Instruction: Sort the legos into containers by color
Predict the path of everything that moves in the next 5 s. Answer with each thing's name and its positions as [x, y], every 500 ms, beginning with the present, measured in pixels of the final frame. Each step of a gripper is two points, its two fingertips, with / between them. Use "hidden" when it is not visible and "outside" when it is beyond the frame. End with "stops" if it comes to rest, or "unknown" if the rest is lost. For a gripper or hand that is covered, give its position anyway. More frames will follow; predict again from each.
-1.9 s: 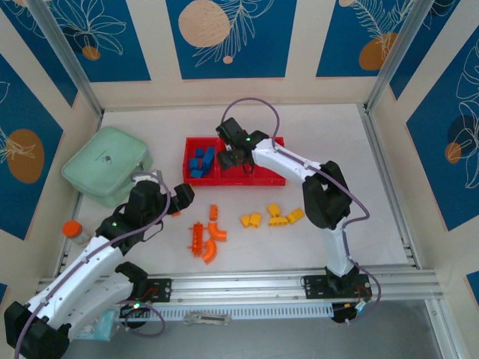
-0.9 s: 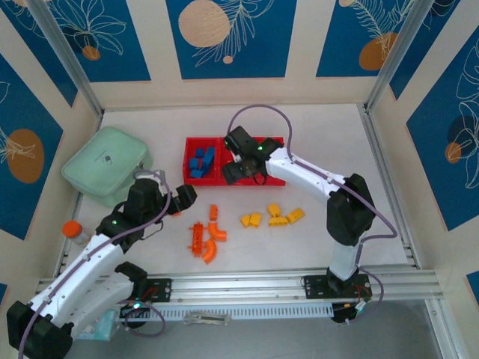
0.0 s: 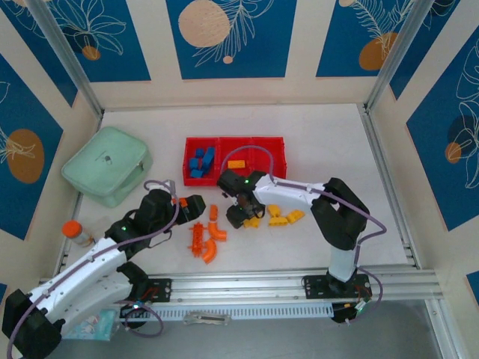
small yellow brick: [246, 221] [246, 222] [244, 220] hidden hidden [236, 154] [236, 153] [236, 152] [236, 152] [236, 152] hidden
robot's left gripper: [180, 210]/[202, 202] [181, 209]/[202, 201] [181, 209]/[203, 201] [174, 198]/[196, 189] [170, 197]/[191, 187] [173, 193]/[195, 184] [187, 206]/[208, 199] [187, 210]/[209, 203] [186, 210]/[208, 203] [186, 210]/[208, 203] [178, 198]/[200, 190]
robot's right gripper: [239, 221]/[253, 210] [241, 223]/[250, 215] [239, 215]/[245, 209] [231, 171]/[238, 168] [229, 150]/[241, 146] [231, 160]/[249, 153] [241, 208]/[259, 196] [244, 230]/[261, 215] [249, 229]/[262, 217] [250, 225]/[260, 216] [234, 179]/[247, 173]

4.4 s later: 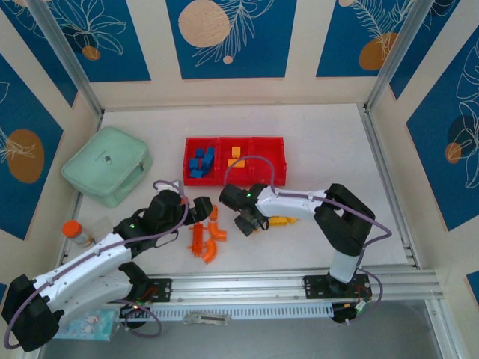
yellow stepped brick: [256, 224] hidden [236, 161] [239, 162] stops
yellow square brick: hidden [274, 210] [274, 210] [274, 210] [274, 210] [274, 210] [273, 210] [262, 197] [235, 165] [234, 167] [232, 169]
robot's left gripper: [186, 210]/[209, 203] [179, 199]/[202, 192] [174, 193]/[196, 184] [178, 192]/[200, 185] [198, 204]/[219, 200] [202, 205]/[223, 201] [201, 205]/[222, 200] [199, 203]/[220, 198] [182, 190]/[203, 182] [183, 189]/[204, 182] [192, 197]/[214, 192]
robot's right gripper: [250, 226]/[260, 217] [236, 185]/[248, 178] [228, 156]/[243, 149] [235, 162]/[255, 155] [261, 201]/[282, 196] [264, 208]/[282, 204] [269, 208]/[279, 205] [256, 189]/[264, 187] [231, 158]/[239, 156] [228, 152]/[245, 148] [250, 184]/[270, 179]

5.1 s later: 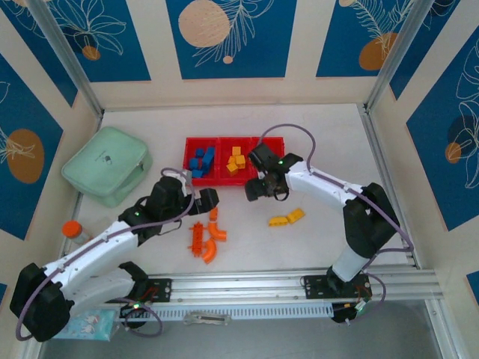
yellow sloped brick: [278, 221] [275, 223] [272, 225] [269, 225] [265, 219] [242, 188] [231, 169] [226, 156] stops
robot's left gripper: [194, 200]/[216, 196] [200, 205]/[222, 200] [199, 205]/[221, 201] [199, 205]/[221, 200] [198, 205]/[221, 200] [186, 200]/[208, 194] [177, 198]/[199, 190] [180, 198]/[202, 190] [194, 200]/[216, 196] [200, 202]/[221, 198] [199, 201]/[221, 197]
robot's right gripper: [254, 194]/[274, 188] [258, 211]/[278, 205] [261, 229]/[280, 223] [266, 226]/[278, 222] [265, 220]/[271, 218] [239, 186]/[245, 184] [235, 151]/[241, 149] [239, 153]/[255, 149] [277, 191]/[300, 191] [283, 209]/[308, 214] [271, 210]/[291, 212]

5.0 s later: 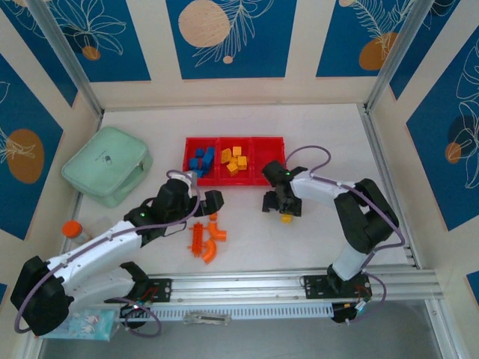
long yellow brick: [287, 214] [277, 214] [266, 200] [246, 171] [235, 156] stops
small orange brick: [213, 212] [213, 212] [213, 212] [213, 212] [213, 212] [213, 212] [212, 212] hidden hidden hidden [272, 157]
robot's left gripper: [199, 201]/[221, 197] [197, 199]/[219, 195] [196, 199]/[218, 195] [179, 191]/[201, 185] [175, 193]/[197, 185] [168, 201]/[190, 194] [164, 210]/[186, 202] [164, 212]/[186, 204] [170, 210]/[192, 202] [195, 203]/[217, 199] [200, 196]/[222, 192]
robot's right gripper: [271, 210]/[292, 212] [272, 212]/[284, 213] [270, 208]/[278, 207] [238, 160]/[245, 159] [230, 149]/[245, 147] [222, 194]/[241, 187] [208, 210]/[224, 206] [213, 212]/[219, 210] [232, 186]/[238, 185] [281, 161]/[286, 161] [274, 148]/[281, 148]

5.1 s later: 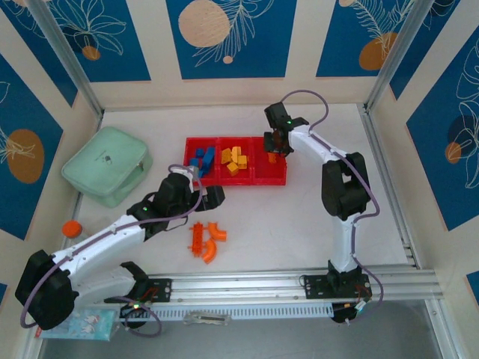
orange elbow tube piece: [216, 233] [216, 233] [216, 233] [216, 232] [216, 232] hidden hidden [266, 160] hidden [272, 161] [272, 161]
robot's left gripper: [200, 196]/[222, 192] [184, 197]/[207, 193] [161, 216]/[185, 209] [158, 219]/[182, 211] [157, 218]/[182, 211] [159, 218]/[184, 211] [182, 205]/[206, 200] [191, 195]/[215, 191] [178, 197]/[202, 192] [156, 218]/[181, 211] [146, 226]/[171, 217]
robot's right gripper: [270, 148]/[280, 148] [241, 176]/[257, 172] [228, 239]/[242, 225] [222, 245]/[236, 229] [217, 237]/[226, 225] [222, 231]/[228, 223] [256, 175]/[265, 173] [261, 153]/[276, 151] [238, 177]/[257, 170] [216, 231]/[236, 219] [200, 252]/[221, 237]

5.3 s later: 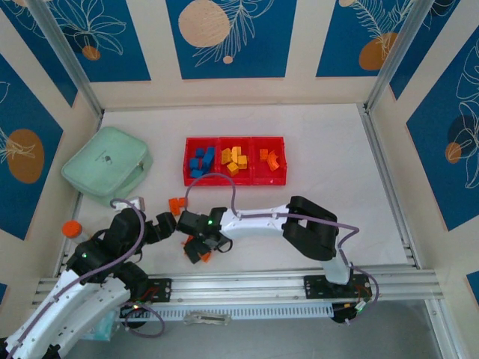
orange curved tube piece: [205, 250] [210, 247] [213, 246] hidden hidden [264, 157] hidden hidden [262, 161] stops
long orange piece with pegs: [194, 238] [195, 238] [195, 238] [195, 238] [195, 238] [195, 238] [195, 238] [195, 238] [195, 238] [207, 236] [211, 234]
robot's left gripper: [145, 226]/[170, 217] [145, 226]/[171, 218] [146, 225]/[171, 217] [158, 221]/[182, 212] [179, 204]/[203, 198] [179, 197]/[203, 191] [163, 208]/[187, 201] [143, 225]/[168, 215] [135, 230]/[160, 218] [135, 229]/[160, 217] [139, 227]/[163, 215]
robot's right gripper: [197, 253]/[219, 238] [208, 250]/[223, 239] [212, 247]/[220, 241] [227, 226]/[236, 222] [265, 159]/[274, 159] [255, 152]/[273, 150] [222, 200]/[243, 192] [199, 239]/[220, 227] [186, 236]/[209, 225] [205, 236]/[221, 229] [208, 233]/[217, 229]

